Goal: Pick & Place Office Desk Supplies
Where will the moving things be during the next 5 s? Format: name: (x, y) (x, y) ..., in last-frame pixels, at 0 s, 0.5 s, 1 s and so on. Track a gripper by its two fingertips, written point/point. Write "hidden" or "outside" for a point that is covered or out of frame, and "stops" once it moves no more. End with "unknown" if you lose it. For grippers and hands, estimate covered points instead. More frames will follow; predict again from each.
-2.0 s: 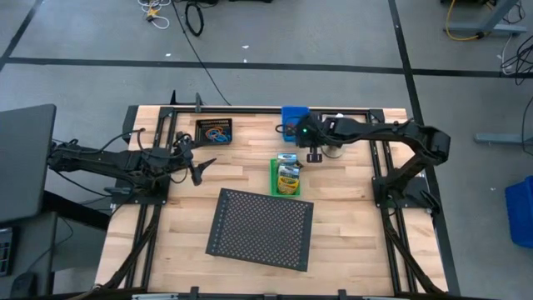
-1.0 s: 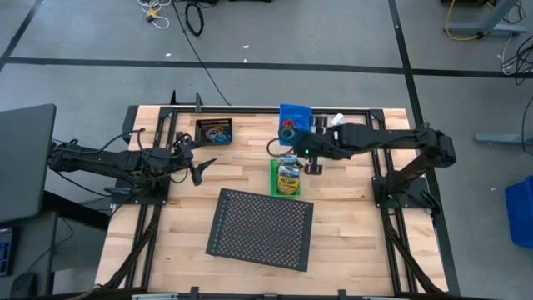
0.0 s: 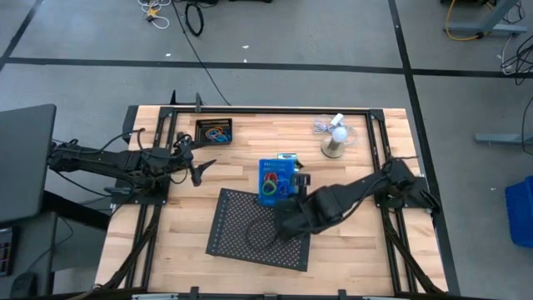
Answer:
blue plastic basket with scissors: (277, 182) (274, 206) (269, 222) (266, 229) (265, 229) (264, 225) (264, 221) (263, 217) (263, 217) (263, 218) (263, 223)
robot's right gripper: (289, 202)/(289, 202) (285, 231)/(285, 230) (282, 250)/(282, 250) (280, 254)/(280, 253) (276, 259)/(275, 251) (271, 239)/(269, 227) (275, 219)/(274, 208) (287, 190)/(287, 189) (273, 176)/(273, 176) (269, 189)/(269, 189) (273, 200)/(273, 200)

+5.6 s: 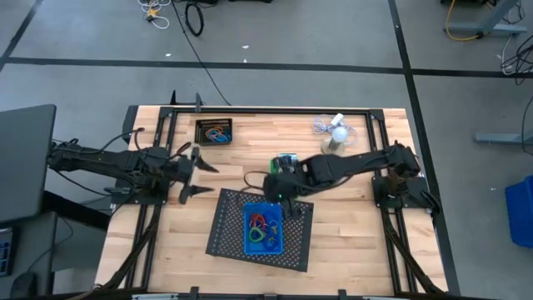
blue plastic basket with scissors: (263, 228) (263, 228) (263, 228) (268, 230) (273, 232) (275, 231) (276, 229) (278, 228) (283, 231) (289, 233) (290, 233)
robot's left gripper: (219, 172)/(216, 189) (225, 202)/(215, 218) (242, 215)/(233, 232) (251, 221)/(242, 238) (262, 220)/(254, 237) (264, 218)/(256, 235) (263, 218)/(255, 235) (265, 217)/(256, 234) (273, 222)/(264, 239) (276, 223)/(267, 240) (278, 221)/(270, 237)
robot's right gripper: (275, 191)/(275, 191) (289, 220)/(289, 220) (286, 227)/(286, 227) (285, 231)/(285, 231) (289, 235)/(289, 235) (292, 232)/(292, 232) (291, 229)/(291, 229) (293, 227)/(293, 227) (299, 229)/(299, 229) (304, 231)/(304, 231) (306, 235)/(306, 235)

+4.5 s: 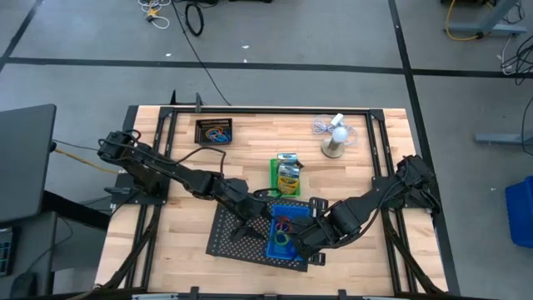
blue plastic basket with scissors: (289, 233) (290, 233) (291, 233) (291, 232) (290, 228) (289, 220) (289, 216) stops
robot's left gripper: (276, 223)/(267, 240) (278, 221)/(270, 237) (277, 223)/(268, 239) (277, 222)/(268, 239) (275, 218)/(265, 238) (271, 208)/(262, 229) (265, 202)/(258, 224) (250, 161)/(249, 186) (235, 123)/(241, 146) (233, 115)/(239, 136) (236, 123)/(240, 142)
robot's right gripper: (304, 231)/(304, 231) (306, 235)/(306, 235) (307, 233)/(307, 233) (309, 234)/(310, 228) (311, 236)/(312, 223) (318, 225)/(320, 213) (314, 224)/(316, 212) (313, 211)/(315, 199) (302, 160)/(306, 149) (298, 149)/(300, 138) (295, 151)/(295, 141)

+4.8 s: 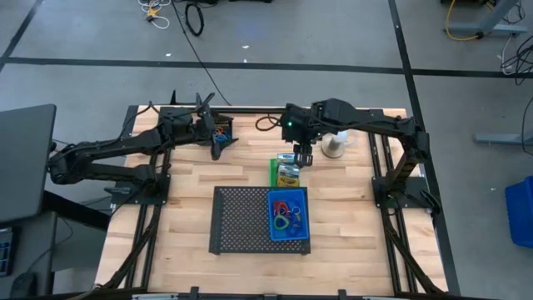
robot's left gripper: (234, 119)/(239, 139) (240, 125)/(244, 144) (240, 120)/(244, 139) (244, 128)/(246, 144) (236, 126)/(240, 138) (213, 126)/(220, 138) (202, 133)/(209, 145) (203, 138)/(208, 150) (203, 142)/(207, 153) (206, 143)/(206, 143) (206, 141)/(207, 141)
robot's right gripper: (295, 149)/(297, 139) (297, 146)/(297, 136) (295, 133)/(296, 125) (297, 128)/(297, 123) (302, 139)/(302, 138) (311, 144)/(312, 138) stops

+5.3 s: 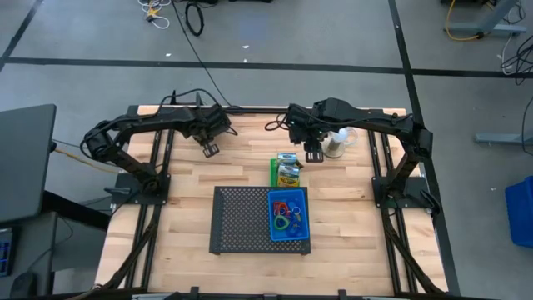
black basket with rubber bands: (211, 123) (220, 117) (227, 125) (234, 155) (235, 179) (232, 197) (229, 216) (229, 218) (231, 213) (235, 207) (238, 205)
robot's left gripper: (207, 138)/(207, 138) (210, 135)/(210, 136) (220, 136)/(220, 136) (222, 165)/(222, 166) (219, 196)/(219, 197) (215, 211)/(214, 211) (214, 214)/(213, 214) (219, 208)/(218, 208) (221, 204)/(219, 205) (220, 200)/(218, 201) (224, 198)/(219, 200)
robot's right gripper: (307, 147)/(307, 139) (300, 145)/(300, 137) (289, 144)/(288, 138) (286, 150)/(284, 144) (293, 157)/(292, 151) (297, 168)/(296, 162) (298, 173)/(297, 167) stops

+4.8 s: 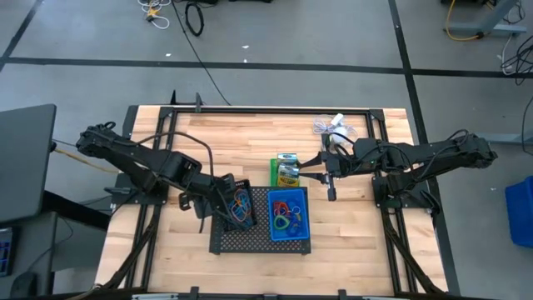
black basket with rubber bands: (238, 205) (238, 205) (238, 205) (238, 205) (238, 205) (238, 205) (239, 205) (242, 208) (247, 211) stops
robot's left gripper: (223, 199)/(219, 200) (227, 195)/(217, 200) (223, 186)/(213, 192) (220, 177)/(212, 184) (214, 174)/(214, 174) (212, 182)/(212, 182) (217, 190)/(217, 190) (225, 195)/(225, 195) (234, 199)/(234, 199) (231, 205)/(231, 205) (234, 211)/(234, 211)

